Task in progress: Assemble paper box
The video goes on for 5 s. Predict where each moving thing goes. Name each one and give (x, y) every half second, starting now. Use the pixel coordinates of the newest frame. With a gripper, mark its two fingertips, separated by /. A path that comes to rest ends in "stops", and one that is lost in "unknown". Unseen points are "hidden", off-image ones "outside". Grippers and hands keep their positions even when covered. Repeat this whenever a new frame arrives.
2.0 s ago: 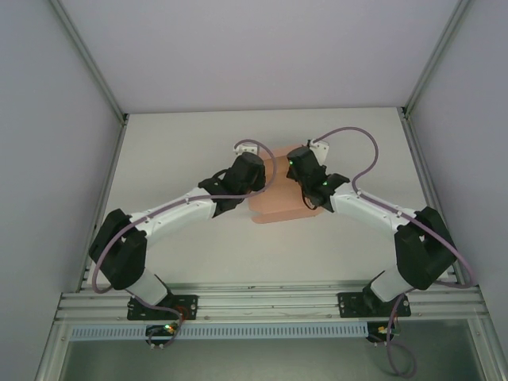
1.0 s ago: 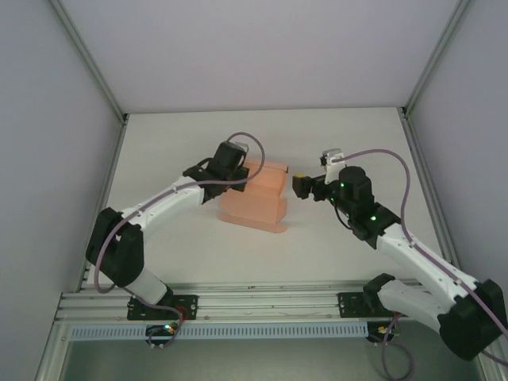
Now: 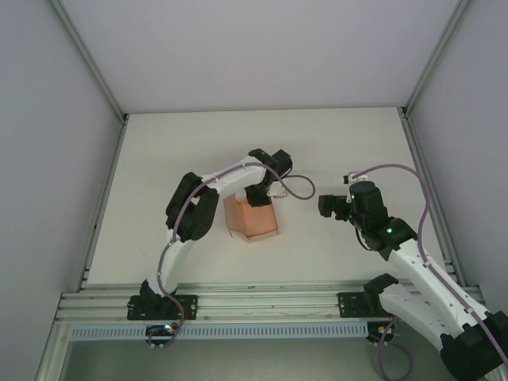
salmon paper box: (252, 217) (254, 215) (257, 214) (260, 212) (258, 210) (258, 204) (266, 188) (279, 180) (280, 181) (275, 179) (269, 177)
robot's left gripper: (256, 197)/(256, 198) (258, 188)/(261, 208) (262, 166)/(269, 193) (259, 183)/(263, 197) (259, 192)/(260, 196) (254, 192)/(255, 193) (260, 154)/(260, 154) (262, 147)/(262, 147) (261, 151)/(262, 151) (248, 146)/(249, 146) (241, 147)/(242, 147)
robot's right gripper: (325, 195)/(355, 193) (323, 200)/(352, 196) (314, 202)/(342, 195) (311, 206)/(337, 198) (311, 206)/(337, 199) (312, 204)/(338, 196) (310, 194)/(336, 194) (301, 174)/(322, 179) (294, 163)/(300, 165) (291, 161)/(292, 161) (287, 161)/(288, 161)

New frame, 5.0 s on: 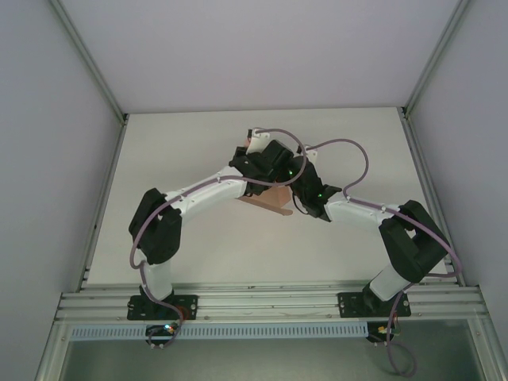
robot's left gripper: (241, 147)/(242, 147) (233, 144)/(244, 146) (238, 146)/(267, 154) (240, 154)/(260, 160) (249, 160)/(249, 160) (245, 154)/(245, 155) (238, 155)/(252, 156) (245, 154)/(259, 157) (245, 162)/(258, 165) (251, 159)/(257, 160) (248, 155)/(248, 156)
robot's right gripper: (287, 161)/(288, 161) (287, 162)/(288, 162) (295, 167)/(296, 168) (296, 168)/(297, 168) (293, 168)/(294, 168) (290, 164)/(291, 164) (291, 166)/(292, 166) (294, 171)/(294, 171) (294, 173)/(295, 173) (293, 170)/(294, 170) (291, 168)/(292, 168)

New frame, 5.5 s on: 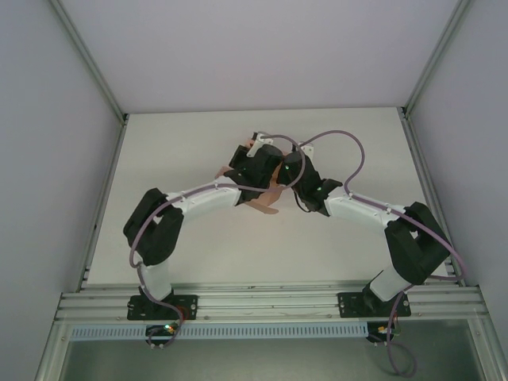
salmon paper box: (256, 174) (258, 177) (262, 184) (263, 186) (259, 184) (260, 183) (262, 184) (263, 185) (262, 186) (261, 191) (259, 196)
robot's left gripper: (242, 145)/(243, 145) (244, 147)/(249, 149) (233, 150)/(260, 161) (234, 156)/(258, 165) (244, 169)/(248, 170) (243, 162)/(243, 162) (237, 157)/(250, 160) (238, 153)/(261, 160) (242, 160)/(254, 164) (248, 162)/(249, 163) (250, 171)/(250, 172)
robot's right gripper: (287, 162)/(288, 162) (291, 165)/(291, 165) (293, 168)/(293, 168) (293, 170)/(294, 170) (291, 170)/(292, 170) (288, 166)/(289, 166) (290, 167)/(291, 168) (290, 169)/(291, 169) (290, 168)/(291, 168) (283, 169)/(293, 170) (282, 160)/(308, 160)

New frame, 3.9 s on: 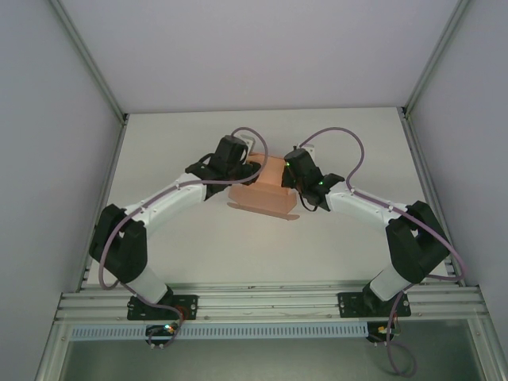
salmon paper box: (263, 185) (261, 190) (260, 195) (258, 200) (257, 197) (256, 195) (251, 210) (239, 225) (252, 215) (252, 215) (251, 210)
robot's left gripper: (241, 159)/(256, 163) (247, 162)/(248, 163) (250, 169)/(250, 169) (259, 169)/(259, 169) (267, 166)/(268, 166) (263, 164)/(264, 164) (251, 174)/(251, 174) (251, 198)/(251, 198) (258, 191)/(258, 199) (266, 170)/(266, 200) (167, 145)/(200, 149)
robot's right gripper: (290, 168)/(291, 168) (288, 169)/(291, 170) (276, 163)/(302, 162) (293, 166)/(317, 167) (269, 170)/(285, 167) (266, 168)/(284, 165) (281, 175)/(303, 173) (317, 179)/(346, 180) (323, 184)/(351, 185) (315, 189)/(342, 186) (259, 197)/(274, 179)

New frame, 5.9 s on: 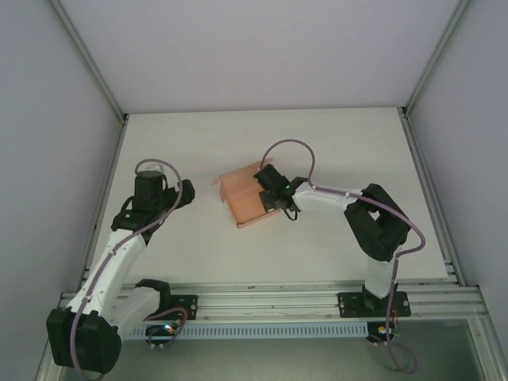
salmon paper box: (250, 194) (254, 197) (257, 197) (256, 194) (257, 186) (257, 185) (257, 193) (255, 203) (255, 207) (256, 204) (258, 201)
robot's left gripper: (158, 192)/(185, 182) (191, 186)/(218, 188) (223, 176)/(233, 180) (231, 176)/(231, 176) (235, 165)/(235, 165) (239, 173)/(240, 173) (235, 183)/(249, 185) (220, 184)/(248, 187) (214, 188)/(238, 184) (229, 208)/(242, 204) (236, 200)/(243, 198)
robot's right gripper: (271, 194)/(271, 194) (268, 199)/(290, 197) (268, 180)/(288, 166) (278, 173)/(278, 173) (274, 162)/(274, 162) (276, 171)/(277, 172) (278, 182)/(279, 182) (277, 192)/(280, 192) (274, 203)/(279, 202) (281, 224)/(295, 221) (284, 196)/(310, 195)

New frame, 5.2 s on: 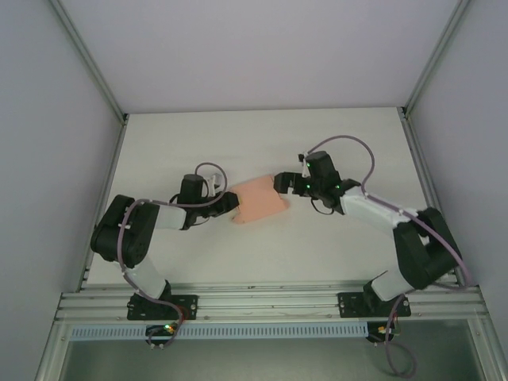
salmon paper box: (258, 199) (257, 201) (254, 200) (252, 198) (250, 201) (266, 197) (268, 199) (266, 202) (262, 203) (260, 212) (260, 210)
robot's left gripper: (236, 200)/(241, 198) (236, 200)/(238, 198) (234, 199)/(236, 197) (232, 198)/(235, 196) (219, 183)/(241, 183) (260, 197)/(275, 224) (266, 195)/(275, 216) (267, 195)/(272, 207) (264, 197)/(266, 211) (262, 202)/(265, 225) (255, 198)/(259, 220)
robot's right gripper: (276, 179)/(300, 181) (261, 185)/(280, 190) (260, 184)/(272, 190) (265, 185)/(269, 188) (264, 186)/(269, 188) (282, 183)/(287, 187) (285, 192)/(290, 197) (284, 191)/(296, 201) (290, 177)/(306, 179) (289, 185)/(303, 182) (287, 190)/(299, 185)

